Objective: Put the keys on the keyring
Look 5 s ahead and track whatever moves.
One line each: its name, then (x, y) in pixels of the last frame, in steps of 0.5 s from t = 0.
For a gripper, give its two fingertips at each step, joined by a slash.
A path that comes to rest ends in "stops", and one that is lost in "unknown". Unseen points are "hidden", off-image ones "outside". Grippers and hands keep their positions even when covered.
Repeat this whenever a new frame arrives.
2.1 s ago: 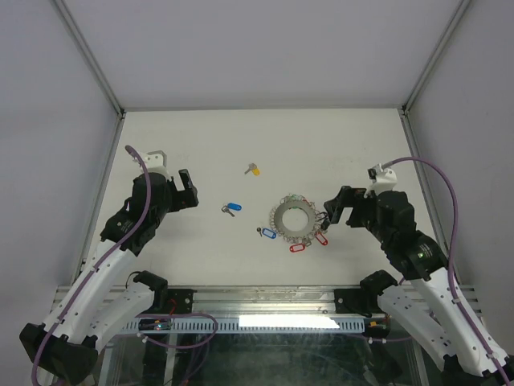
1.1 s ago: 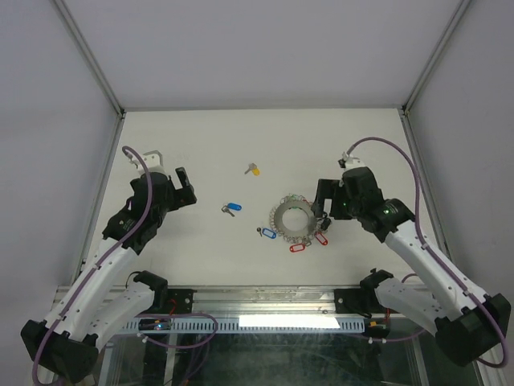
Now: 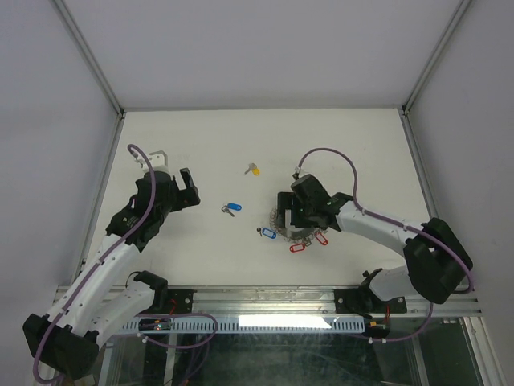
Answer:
metal keyring disc with tagged keys: (295, 220) (300, 219) (303, 219) (303, 219) (303, 219) (303, 219) (303, 219) (303, 219) (303, 219) (304, 220) (305, 224)
robot's left gripper: (167, 196)/(196, 190) (168, 197)/(197, 191) (169, 198)/(198, 191) (170, 198)/(199, 192) (170, 199)/(199, 193) (172, 199)/(201, 193) (172, 199)/(201, 193) (173, 199)/(202, 194) (173, 199)/(202, 194) (174, 199)/(202, 194) (194, 195)/(217, 193)
robot's right gripper: (277, 223)/(301, 223) (294, 219)/(318, 223) (303, 208)/(326, 213) (282, 223)/(304, 224) (278, 228)/(300, 227) (286, 220)/(299, 217) (290, 225)/(298, 221) (290, 235)/(297, 231) (290, 237)/(295, 234) (290, 236)/(290, 236) (287, 225)/(287, 225)

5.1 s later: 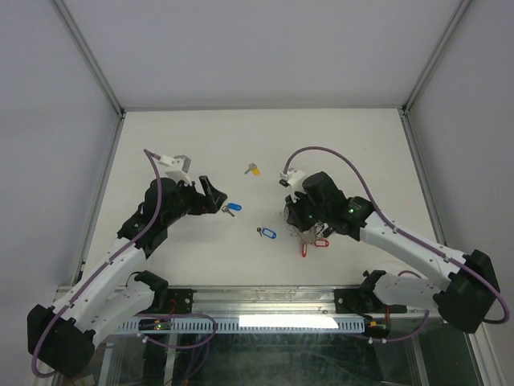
metal keyring disc with tagged keys: (305, 224) (276, 226) (282, 229) (289, 232) (283, 238) (281, 238) (282, 237) (283, 236) (282, 239) stops
robot's left gripper: (204, 196)/(226, 195) (241, 197)/(255, 208) (258, 201)/(266, 217) (267, 208)/(271, 223) (272, 213)/(274, 222) (272, 217)/(274, 225) (270, 218)/(270, 221) (276, 223)/(277, 229) (277, 224)/(278, 230) (281, 224)/(281, 231) (283, 228)/(283, 232)
robot's right gripper: (288, 221)/(288, 221) (291, 204)/(291, 204) (287, 218)/(287, 218) (287, 224)/(287, 224) (283, 226)/(283, 226) (281, 224)/(281, 224) (284, 221)/(284, 221) (285, 219)/(285, 219) (283, 225)/(283, 225) stops

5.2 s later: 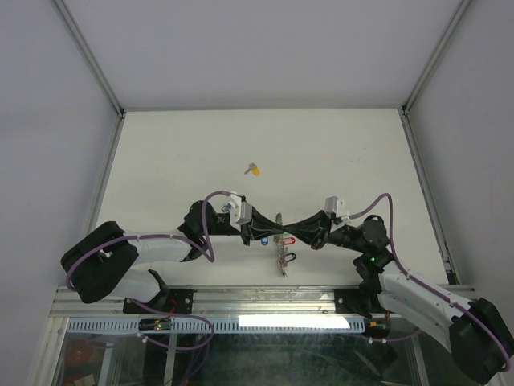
robot's right gripper: (283, 227)/(283, 227) (288, 221)/(292, 210) (288, 218)/(293, 208) (289, 231)/(293, 220) (283, 248)/(284, 238) (279, 253)/(279, 245) (277, 245)/(278, 241) (280, 241)/(280, 241) (282, 243)/(282, 239) (283, 247)/(284, 241) (278, 251)/(279, 241)

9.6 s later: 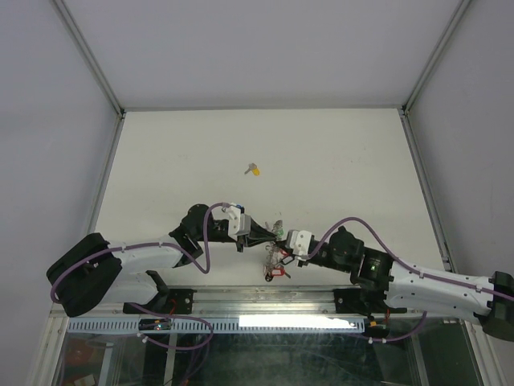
robot's left gripper: (277, 236)/(277, 238) (266, 213)/(269, 227) (271, 219)/(272, 228) (276, 227)/(277, 235) (279, 230)/(278, 238) (277, 235)/(276, 243) (274, 246)/(273, 252) (271, 228)/(272, 236) (275, 231)/(275, 239) (277, 234)/(277, 240) (278, 237)/(278, 238)
robot's right gripper: (273, 244)/(273, 244) (276, 241)/(276, 241) (278, 237)/(278, 237) (280, 236)/(280, 236) (279, 236)/(279, 236) (281, 234)/(281, 234) (283, 231)/(283, 231) (281, 234)/(281, 234) (278, 238)/(278, 238) stops

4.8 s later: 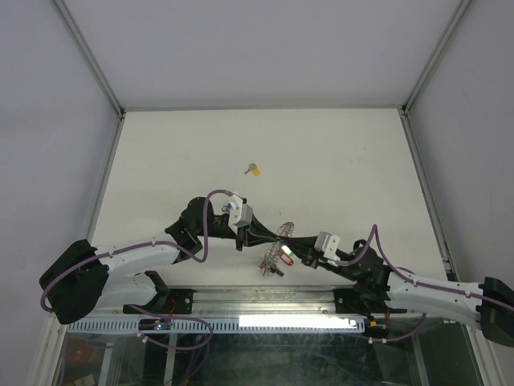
robot's left gripper: (278, 238)/(278, 239) (277, 235)/(277, 236) (277, 231)/(277, 232) (283, 238)/(283, 239) (276, 243)/(275, 243) (275, 243)/(274, 244) (275, 242)/(274, 243) (275, 241)/(274, 244) (265, 229)/(266, 233) (270, 232)/(271, 235) (275, 230)/(276, 232)
robot's right gripper: (277, 239)/(277, 239) (278, 239)/(279, 235) (282, 245)/(284, 238) (287, 247)/(289, 240) (281, 248)/(282, 241) (275, 247)/(276, 242) (275, 246)/(275, 243) (274, 244)/(274, 244) (278, 241)/(278, 241) stops

